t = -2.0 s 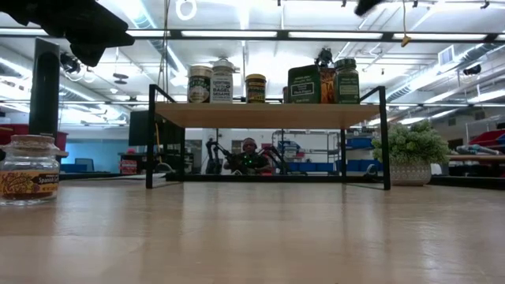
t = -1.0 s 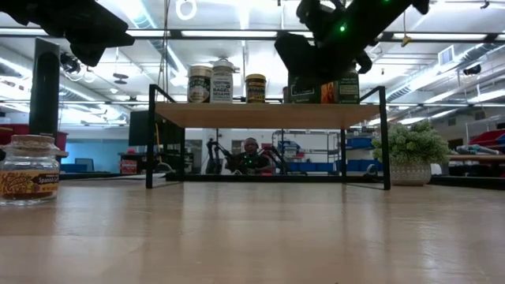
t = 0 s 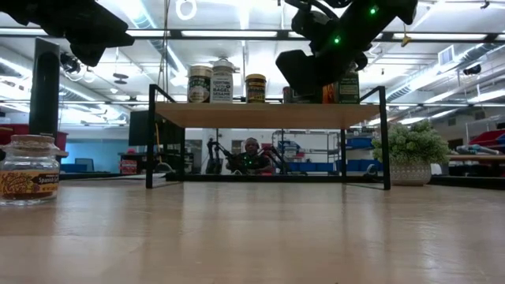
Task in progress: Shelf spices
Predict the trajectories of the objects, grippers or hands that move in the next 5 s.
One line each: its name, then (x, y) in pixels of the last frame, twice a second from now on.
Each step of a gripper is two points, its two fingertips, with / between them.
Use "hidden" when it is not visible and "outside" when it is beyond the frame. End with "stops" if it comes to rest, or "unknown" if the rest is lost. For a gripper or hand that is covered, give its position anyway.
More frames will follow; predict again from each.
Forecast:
robot's right gripper: (299, 93)/(299, 93) (295, 84)/(295, 84) (336, 42)/(336, 42) (396, 59)/(396, 59) (335, 46)/(335, 46) (315, 43)/(315, 43) (302, 59)/(302, 59) (313, 60)/(313, 60) (329, 48)/(329, 48) (316, 66)/(316, 66) (320, 70)/(320, 70)

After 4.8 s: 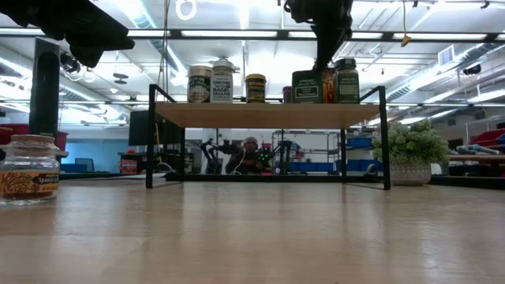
white-lidded bagel seasoning jar: hidden hidden hidden hidden hidden hidden hidden hidden (489, 128) (336, 140) (300, 143)
robot's left gripper: (133, 44)/(127, 34) (133, 44)/(127, 34) (133, 44)/(127, 34) (133, 45)/(127, 34) (133, 45)/(127, 35) (135, 39)/(129, 28) (137, 46)/(131, 36) (142, 49)/(136, 39) (140, 45)/(133, 35) stops
robot's right gripper: (321, 69)/(321, 69) (320, 69)/(320, 69) (321, 74)/(321, 74) (320, 59)/(320, 59) outside outside outside outside outside (342, 157)/(342, 157) (402, 139)/(402, 139)

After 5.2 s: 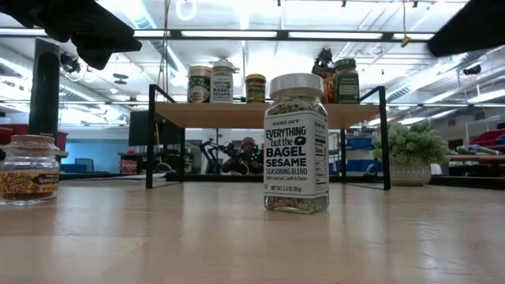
robot's left gripper: (140, 46)/(133, 35) (142, 37)/(136, 26) (144, 34)/(137, 23) (144, 35)/(138, 25) (144, 36)/(137, 25) (145, 46)/(138, 35) (145, 46)/(138, 36) (145, 46)/(138, 36) (144, 50)/(137, 40) (157, 64)/(149, 54) (169, 75)/(163, 66)
robot's right gripper: (420, 63)/(420, 63) (414, 76)/(414, 77) outside (348, 18)/(348, 18) outside/(323, 4) (307, 14)/(317, 71) (293, 51)/(313, 93) (288, 118)/(308, 143) (287, 120)/(308, 144) (292, 113)/(313, 140) (284, 115)/(305, 138)

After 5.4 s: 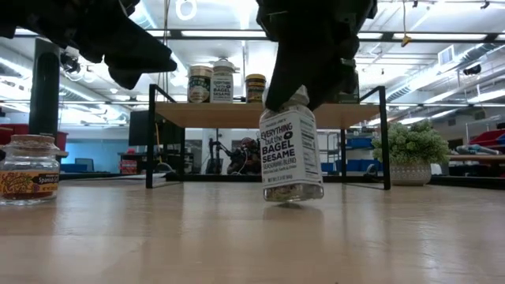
white-lidded bagel seasoning jar: (290, 140) (272, 88) (258, 63) (250, 63) (234, 58) (235, 59) (235, 58) (235, 58) (235, 58) (230, 54) (216, 44)
robot's left gripper: (174, 67)/(169, 56) (180, 65)/(178, 50) (215, 73)/(214, 44) (231, 67)/(247, 58) (224, 76)/(242, 65) (226, 74)/(238, 68) (226, 75)/(238, 68) (226, 74)/(239, 67) (227, 74)/(239, 67) (226, 74)/(239, 67) (208, 60)/(225, 57)
robot's right gripper: (272, 111)/(287, 125) (259, 74)/(276, 86) (248, 38)/(265, 52) (240, 39)/(258, 52) (226, 29)/(245, 45) (226, 30)/(245, 46) (223, 27)/(246, 47) (222, 27)/(246, 48) (220, 26)/(248, 49) (225, 8)/(253, 37) outside

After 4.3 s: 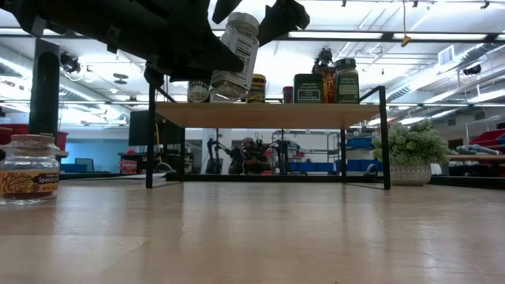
white-lidded bagel seasoning jar: (235, 58) (222, 48) (217, 48) (218, 64) (219, 75) stops
robot's left gripper: (227, 74)/(239, 67) (216, 73)/(231, 68) (210, 59)/(228, 55) (209, 79)/(228, 76) (208, 91)/(227, 88) (209, 93)/(229, 90) (208, 93)/(229, 91) (204, 92)/(234, 90) (200, 67)/(232, 68) (193, 36)/(224, 35) outside
robot's right gripper: (216, 22)/(249, 49) outside/(284, 6) outside outside/(415, 1) outside outside outside/(419, 2) outside/(420, 0) outside outside outside

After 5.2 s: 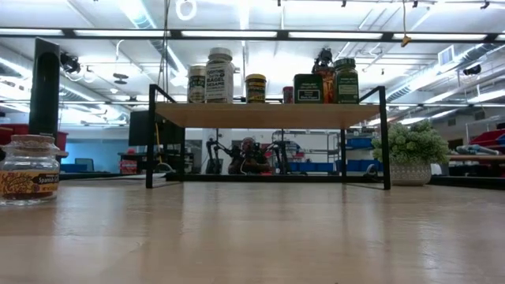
corked glass saffron jar: (29, 170) (29, 170) (29, 170) (29, 170) (29, 170) (29, 170) (29, 170) (32, 169) (105, 131) (206, 54) (240, 56)
robot's left gripper: outside outside outside (141, 30)/outside (86, 89)/(58, 69) (56, 131)/(33, 114) (43, 161)/(13, 149) (48, 185)/(23, 185) (110, 153)/(99, 147) (217, 61)/(217, 48) (261, 60)/(264, 53)
robot's right gripper: outside outside outside outside (342, 36)/(370, 74) (377, 13)/(397, 77) (383, 4)/(402, 72) (383, 0)/(402, 71) outside/(402, 70) (389, 1)/(401, 70) (391, 1)/(400, 69)

